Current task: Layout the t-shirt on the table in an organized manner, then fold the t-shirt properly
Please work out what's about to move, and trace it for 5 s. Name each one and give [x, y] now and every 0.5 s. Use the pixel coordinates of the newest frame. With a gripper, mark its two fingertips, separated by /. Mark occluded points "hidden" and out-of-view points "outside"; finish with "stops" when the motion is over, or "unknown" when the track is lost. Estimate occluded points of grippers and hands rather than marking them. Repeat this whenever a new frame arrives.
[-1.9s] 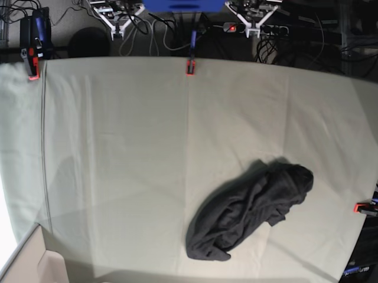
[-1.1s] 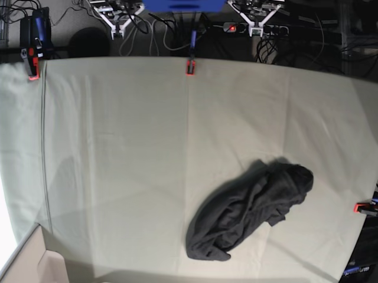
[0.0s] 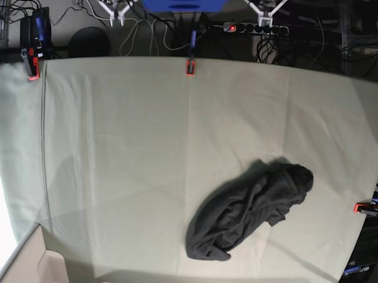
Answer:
black t-shirt with colorful print: [248, 209] [248, 209] [248, 209] [248, 209] [248, 209] [248, 209] [248, 209] [248, 209] [246, 206] [236, 191] [223, 172]
robot's left gripper: [259, 1]/[259, 1] outside [268, 7]/[268, 7] [286, 54]/[286, 54] [292, 90]/[269, 89] [286, 154]/[259, 154] [267, 175]/[244, 175] [267, 179]/[244, 180] [248, 176]/[247, 176] [175, 161]/[174, 161] [150, 126]/[133, 115]
robot's right gripper: outside outside [96, 10]/[95, 11] [94, 68]/[93, 68] [101, 110]/[99, 110] [125, 112]/[103, 115] [125, 97]/[104, 100] [125, 90]/[105, 93] [126, 87]/[106, 90] [97, 95]/[77, 96] [88, 96]/[68, 96]

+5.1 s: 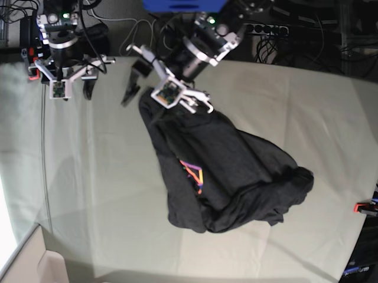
black t-shirt with colorful print: [220, 168] [220, 168] [220, 168] [220, 168] [221, 166] [223, 156] [224, 144] [224, 144] [224, 143] [223, 140] [200, 139]
robot's left gripper: [152, 121]/[129, 104] [276, 166]/[248, 160] [293, 146]/[270, 145] [290, 156]/[267, 157] [273, 152]/[273, 152] [279, 110]/[278, 110] [274, 73]/[274, 73] [274, 75]/[274, 75] [280, 77]/[269, 78] [287, 94]/[275, 96] [319, 109]/[295, 114]
robot's right gripper: [88, 96]/[68, 96] [89, 96]/[69, 97] [115, 95]/[96, 97] [116, 95]/[96, 97] [115, 92]/[96, 94] [114, 92]/[95, 94] [114, 92]/[95, 94] [138, 102]/[118, 106] [157, 98]/[139, 103] [149, 101]/[141, 103] [62, 133]/[61, 133]

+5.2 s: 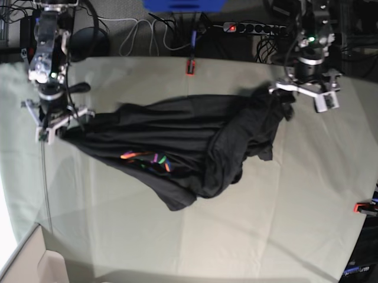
black t-shirt with colorful print: [186, 140] [187, 140] [187, 139] [187, 139] [187, 139] [187, 139] [189, 143] [197, 152] [195, 154] [193, 154] [191, 155]
robot's left gripper: [313, 112]/[287, 118] [276, 115]/[249, 117] [266, 133]/[266, 133] [268, 146]/[259, 147] [284, 116]/[258, 117] [268, 110]/[266, 110] [274, 156]/[274, 156] [307, 221]/[307, 221] [290, 273]/[290, 273] [280, 263]/[251, 270] [273, 160]/[245, 163]
robot's right gripper: [60, 134]/[59, 134] [66, 122]/[64, 121] [67, 119]/[65, 118] [67, 118]/[65, 118] [69, 119]/[67, 118] [71, 118]/[69, 118] [70, 120]/[69, 119] [69, 118]/[67, 118] [70, 109]/[68, 109] [71, 103]/[70, 103] [68, 111]/[66, 110]

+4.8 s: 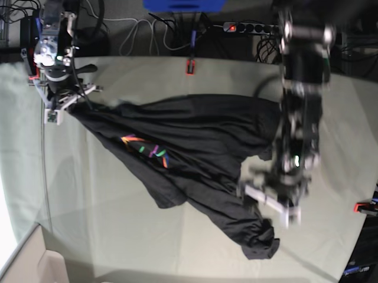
black t-shirt with colorful print: [191, 154] [191, 155] [182, 154] [161, 146] [152, 148] [151, 147] [151, 147] [151, 147] [151, 147] [151, 143] [150, 142]
robot's left gripper: [277, 205]/[248, 210] [272, 143]/[248, 146] [255, 120]/[253, 120] [205, 79]/[202, 79] [174, 95]/[172, 94] [163, 95]/[146, 83] [267, 132]/[249, 129] [346, 116]/[323, 124] [344, 118]/[321, 127] [344, 130]/[321, 141] [311, 168]/[287, 177]
robot's right gripper: [69, 107]/[68, 107] [67, 114]/[66, 114] [53, 133]/[51, 132] [32, 163]/[30, 163] [30, 154]/[16, 152] [46, 138]/[29, 136] [132, 116]/[113, 121] [176, 112]/[159, 119] [169, 104]/[166, 105] [142, 87]/[140, 88] [139, 85]/[137, 86]

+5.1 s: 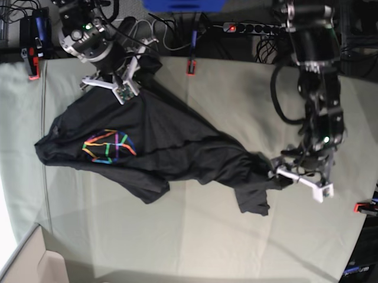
black t-shirt with colorful print: [150, 141] [150, 141] [153, 147] [152, 153] [149, 156] [149, 156] [149, 156] [151, 155] [155, 155] [168, 151] [168, 149]
robot's left gripper: [305, 174]/[281, 183] [274, 181]/[259, 184] [270, 239]/[269, 239] outside outside [269, 232]/[234, 235] [273, 198]/[239, 201] [253, 194]/[247, 195] [260, 193]/[260, 193] [350, 138]/[350, 139] [348, 126]/[345, 129]
robot's right gripper: [138, 84]/[136, 85] [138, 84]/[137, 85] [138, 86]/[136, 87] [138, 86]/[137, 87] [138, 87]/[137, 87] [143, 91]/[142, 92] [143, 95]/[141, 96] [143, 89]/[141, 90] [141, 88]/[139, 89] [137, 79]/[136, 80] [136, 68]/[135, 69]

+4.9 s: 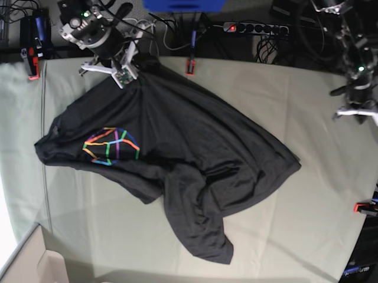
black t-shirt with colorful print: [168, 149] [168, 149] [169, 148] [182, 146] [199, 140] [206, 137] [208, 135] stops
robot's left gripper: [359, 122]/[359, 122] [314, 146]/[298, 157] [300, 160]/[287, 169] [331, 143]/[330, 144] [368, 106]/[367, 107] [367, 95]/[366, 96] outside outside/[377, 94] [371, 94]/[371, 94] [372, 99]/[372, 100] [373, 104]/[373, 105]
robot's right gripper: [136, 68]/[134, 69] [136, 67]/[134, 68] [136, 68]/[134, 69] [135, 69]/[134, 70] [140, 68]/[138, 69] [138, 60]/[136, 61] [103, 73]/[102, 73] [117, 70]/[116, 70] [97, 94]/[92, 95] [120, 72]/[101, 81] [114, 69]/[113, 69]

